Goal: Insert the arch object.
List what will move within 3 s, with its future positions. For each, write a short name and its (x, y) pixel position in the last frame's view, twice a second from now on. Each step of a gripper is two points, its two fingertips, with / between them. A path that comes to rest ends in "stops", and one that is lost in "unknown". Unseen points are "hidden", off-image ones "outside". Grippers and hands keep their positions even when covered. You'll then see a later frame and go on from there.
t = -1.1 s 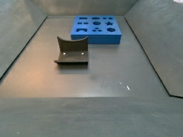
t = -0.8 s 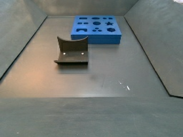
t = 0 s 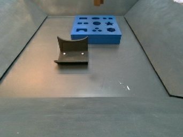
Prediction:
brown arch-shaped peg: (98, 3) (95, 7) (87, 12) (86, 13) (84, 14) (83, 15) (83, 17)
robot gripper: outside outside outside outside (77, 3)/(87, 1) (78, 6)/(87, 3) (79, 10)/(87, 7)

